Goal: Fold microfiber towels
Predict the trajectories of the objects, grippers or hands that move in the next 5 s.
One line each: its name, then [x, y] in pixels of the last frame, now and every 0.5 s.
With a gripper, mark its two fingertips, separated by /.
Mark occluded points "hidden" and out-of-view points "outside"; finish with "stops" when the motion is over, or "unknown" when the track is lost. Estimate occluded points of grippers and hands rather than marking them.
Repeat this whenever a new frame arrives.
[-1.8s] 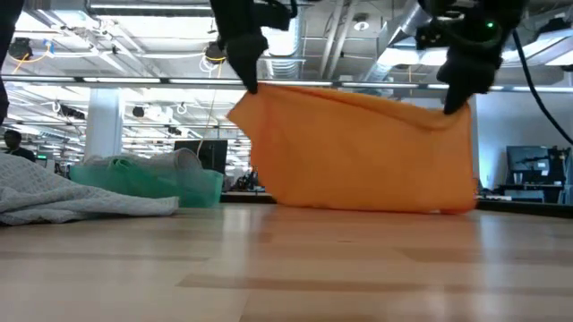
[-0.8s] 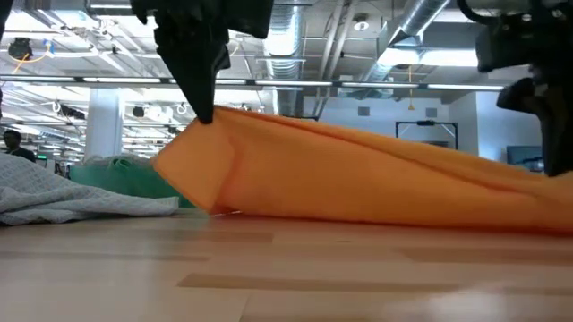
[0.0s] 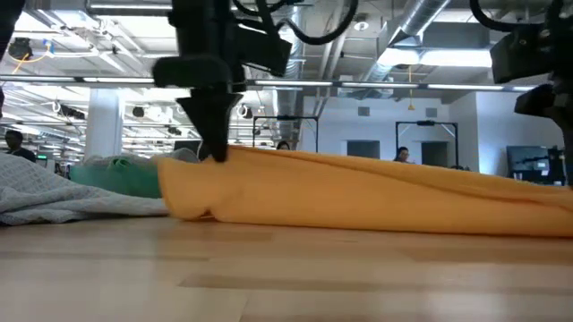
orange microfiber towel: [387, 192] [403, 193] [401, 192] [394, 198] [393, 207] [394, 211] [394, 211] [394, 211] [393, 211] [390, 211] [373, 210]
robot's left gripper: [217, 161]/[217, 161] [254, 171]/[254, 171] [265, 170]/[265, 170] [268, 173]/[268, 173] [273, 172]/[275, 176] [277, 173]/[278, 182] [264, 195]/[257, 207] [262, 199]/[258, 210] [253, 211]/[250, 221] [251, 211]/[248, 221] [219, 213]/[219, 214]
robot's right gripper: outside [533, 175]/[533, 175] [500, 165]/[500, 165] [500, 168]/[500, 166] [491, 172]/[493, 162] [495, 175]/[498, 161] [514, 175]/[510, 163] [510, 176]/[506, 165] [499, 150]/[489, 142] [459, 83]/[449, 83] [482, 75]/[472, 71]

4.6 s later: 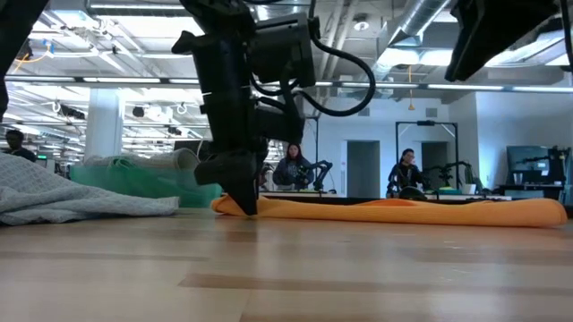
orange microfiber towel: [389, 211] [368, 209] [380, 204] [412, 196] [438, 197] [451, 197] [460, 198] [466, 199] stops
robot's left gripper: [249, 212]/[246, 219] [219, 209]/[219, 210] [284, 164]/[284, 164] [354, 140]/[354, 140] [412, 137]/[412, 137] [429, 140]/[429, 140] [438, 138]/[440, 145] [402, 127]/[407, 138] [356, 86]/[360, 92] [332, 81]/[334, 89] [330, 82]/[331, 90]
robot's right gripper: [458, 79]/[448, 79] [486, 69]/[478, 67] [488, 49]/[480, 51] [478, 47]/[472, 46] [478, 47]/[474, 46] [480, 47]/[478, 46] [479, 47]/[478, 46] [489, 56]/[485, 55] [483, 128]/[470, 122] [455, 147]/[441, 148] [448, 159]/[442, 167]

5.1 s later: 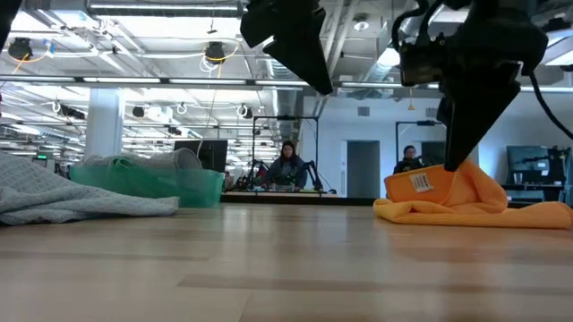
orange microfiber towel: [466, 199] [466, 202] [468, 203] [468, 204] [468, 205] [468, 206] [476, 204] [484, 208] stops
robot's left gripper: [328, 83]/[329, 91] [326, 86]/[327, 95] [326, 86]/[327, 95] [324, 87]/[325, 96] [324, 87]/[324, 96] [324, 87]/[324, 97] [323, 88]/[324, 97] [322, 88]/[322, 98] [380, 128]/[383, 135] [434, 175]/[440, 190] [432, 190]/[441, 199]
robot's right gripper: [453, 163]/[448, 170] [456, 173]/[457, 173] [462, 174]/[471, 169] [428, 144]/[429, 146] [444, 195]/[448, 194] [432, 193]/[443, 190] [472, 194]/[493, 189] [512, 179]/[538, 173] [502, 101]/[519, 102] [512, 95]/[527, 97] [512, 96]/[527, 97]

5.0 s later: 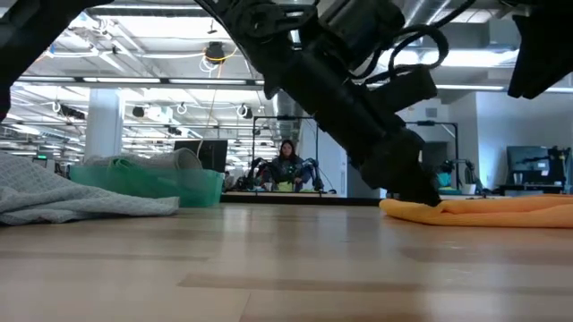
orange microfiber towel: [485, 212] [486, 212] [487, 212] [470, 211] [380, 207] [305, 202] [264, 186] [242, 174] [222, 164] [201, 155] [182, 151]
robot's left gripper: [432, 190]/[441, 199] [433, 211]/[443, 223] [414, 220]/[419, 227] [394, 227]/[395, 227] [307, 204]/[307, 204] [243, 187]/[243, 187] [226, 149]/[226, 149] [217, 130]/[217, 130] [197, 122]/[197, 122] [173, 113]/[173, 113] [142, 129]/[142, 129]
robot's right gripper: [512, 96]/[527, 97] [512, 96]/[527, 96] [512, 96]/[527, 96] [512, 96]/[527, 96] [512, 96]/[528, 97] [512, 96]/[526, 97] [495, 83]/[495, 92] [483, 72]/[480, 85] [483, 71]/[479, 84] [483, 70]/[480, 84] [478, 71]/[477, 85]

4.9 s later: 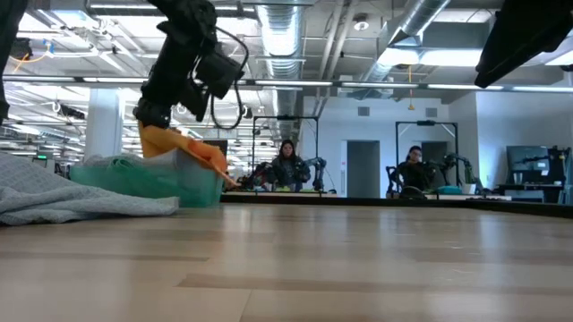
orange microfiber towel: [184, 151] [176, 152] [173, 152] [170, 153] stops
robot's left gripper: [145, 125]/[145, 125] [131, 133]/[131, 133] [125, 136]/[124, 138] [115, 135]/[111, 142] [125, 124]/[125, 130] [164, 149]/[165, 154] [170, 150]/[172, 156] [175, 116]/[178, 117] [105, 136]/[99, 133] [71, 187]/[63, 188] [78, 215]/[70, 219]
robot's right gripper: [478, 71]/[477, 85] [476, 72]/[475, 86] [476, 72]/[475, 86] [477, 73]/[475, 86] [477, 73]/[475, 86] [477, 73]/[475, 86] [464, 80]/[464, 90] [459, 83]/[459, 92] [459, 82]/[459, 91] [463, 83]/[461, 92] [463, 84]/[460, 92]

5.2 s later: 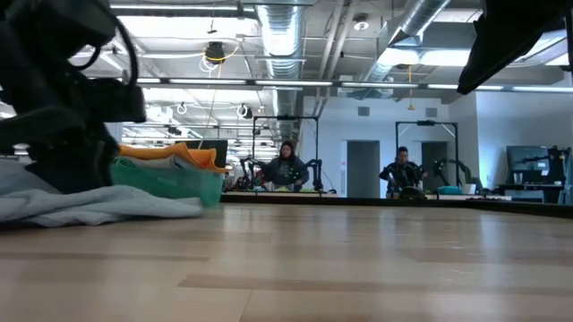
gray waffle-weave towel: [68, 199] [82, 199] [88, 200] [88, 200] [91, 205] [139, 209] [159, 210] [161, 208] [161, 208] [161, 208] [154, 204]
robot's left gripper: [106, 225]/[98, 230] [144, 214]/[135, 217] [109, 165]/[97, 164] outside [3, 224]/outside [124, 230]/[109, 236] [200, 161]/[187, 163] [17, 150]/outside outside outside [13, 183]/[13, 183]
robot's right gripper: [463, 83]/[460, 92] [462, 82]/[459, 92] [462, 82]/[459, 91] [460, 81]/[458, 91] [457, 59]/[448, 78] [454, 27]/[436, 56] [454, 26]/[435, 55] [453, 25]/[434, 54] [452, 23]/[434, 53] [452, 24]/[434, 53] [423, 32]/[413, 53]

